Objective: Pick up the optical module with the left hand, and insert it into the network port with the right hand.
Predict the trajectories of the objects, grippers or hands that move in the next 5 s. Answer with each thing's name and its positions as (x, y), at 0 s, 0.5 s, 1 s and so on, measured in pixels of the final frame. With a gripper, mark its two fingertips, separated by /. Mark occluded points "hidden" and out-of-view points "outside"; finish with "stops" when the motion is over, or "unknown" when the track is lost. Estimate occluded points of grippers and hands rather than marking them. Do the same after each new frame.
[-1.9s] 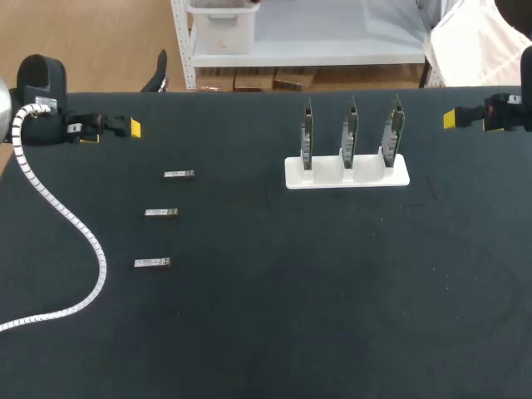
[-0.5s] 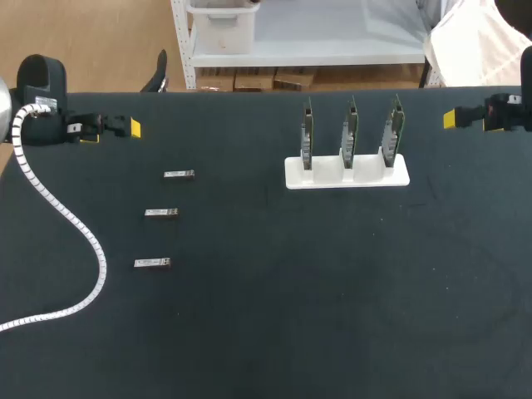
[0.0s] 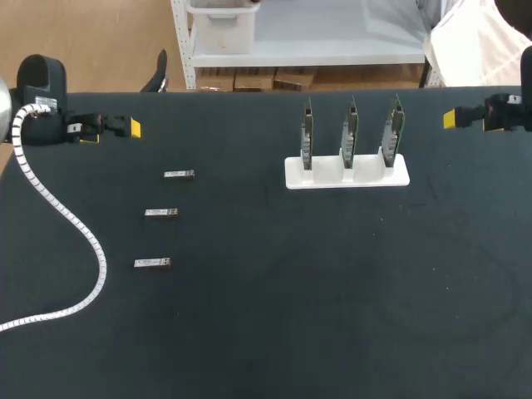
robot's left gripper: (98, 137)/(136, 132) (95, 138)/(134, 143) (106, 131)/(133, 156) (123, 120)/(135, 150) (123, 121)/(131, 154) (147, 131)/(141, 170) (163, 138)/(156, 173) (164, 148)/(160, 183) (161, 153)/(158, 190) (165, 153)/(163, 189) (165, 156)/(166, 190)

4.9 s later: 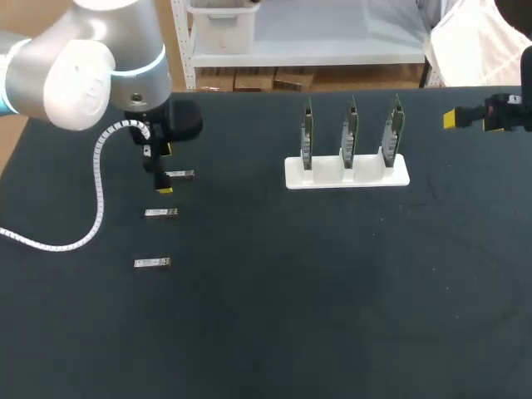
small silver optical module: (180, 175) (180, 175) (180, 175) (181, 170) (182, 164) (184, 152) (189, 111) (194, 70) (227, 46) (263, 49) (292, 59)
robot's left gripper: (165, 156)/(166, 190) (169, 162)/(170, 195) (168, 164)/(169, 195) (167, 167)/(168, 193) (168, 177)/(168, 182) (175, 151)/(176, 155) (197, 77)/(198, 80) (190, 70)/(190, 74) (230, 57)/(231, 61) (266, 62)/(266, 67) (293, 71)/(293, 76)

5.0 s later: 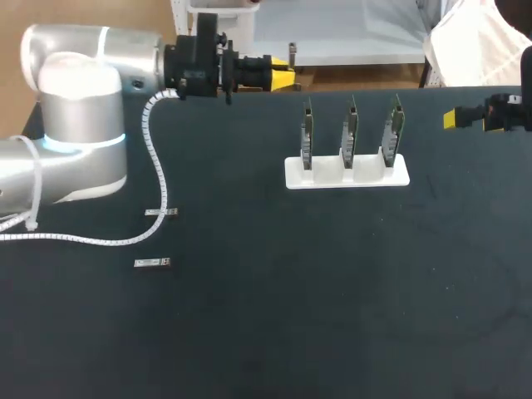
small silver optical module: (292, 59) (301, 66) (310, 72) stops
robot's left gripper: (293, 71)/(293, 76) (307, 80)/(308, 85) (310, 84)/(310, 88) stops
robot's right gripper: (447, 123)/(484, 126) (447, 123)/(484, 126) (447, 123)/(484, 126) (447, 123)/(484, 126) (447, 123)/(484, 126) (451, 96)/(486, 87) (408, 81)/(433, 56) (405, 79)/(421, 56) (387, 76)/(386, 40) (354, 75)/(349, 48) (343, 75)/(331, 53)

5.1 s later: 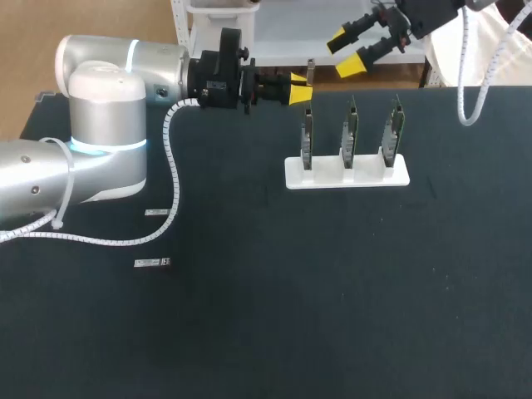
small silver optical module: (311, 74) (311, 74) (311, 74) (311, 74) (311, 74) (311, 74) (312, 74) (316, 76) (321, 78) stops
robot's left gripper: (310, 87)/(311, 91) (310, 87)/(311, 91) (310, 87)/(311, 91) (310, 87)/(311, 91) (310, 87)/(311, 91) (310, 87)/(311, 91) (311, 88)/(311, 92) (308, 75)/(309, 101) (286, 82)/(288, 112) (291, 103)/(295, 133) (281, 105)/(286, 134)
robot's right gripper: (339, 71)/(329, 49) (330, 74)/(323, 52) (317, 80)/(316, 56) (311, 80)/(310, 55) (308, 78)/(307, 54) (309, 72)/(308, 60) (310, 68)/(310, 64) (315, 67)/(315, 63) (320, 69)/(320, 65) stops

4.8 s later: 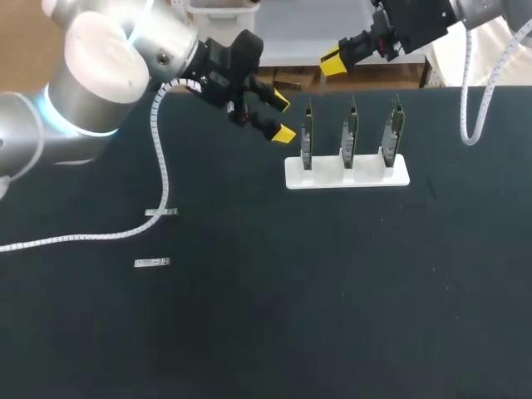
small silver optical module: (324, 78) (325, 79) (326, 80) (323, 84) (317, 89) (313, 92) (311, 95) (309, 97) (309, 97) (310, 98) (310, 103)
robot's right gripper: (323, 68)/(323, 64) (324, 69)/(324, 65) (325, 70)/(325, 66) (325, 72)/(324, 68) (316, 78)/(316, 75) (312, 86)/(311, 82) (311, 86)/(309, 82) (310, 91)/(309, 86) (309, 89)/(308, 84) (308, 89)/(308, 84) (309, 93)/(309, 89)

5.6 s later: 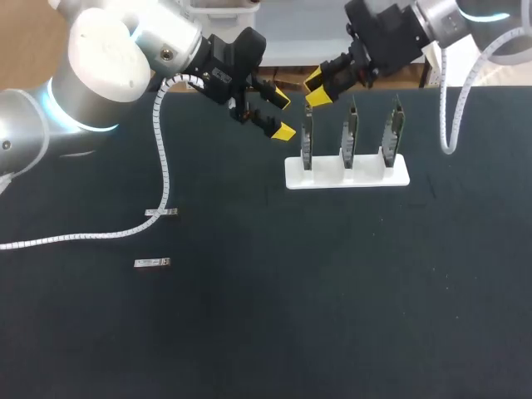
robot's right gripper: (309, 99)/(308, 87) (335, 98)/(326, 75) (328, 88)/(324, 76) (320, 86)/(320, 85) (312, 94)/(312, 94) (308, 97)/(308, 97) (305, 99)/(305, 98) (305, 101)/(305, 101) (305, 103)/(305, 103) (306, 96)/(306, 96) (332, 72)/(332, 72)

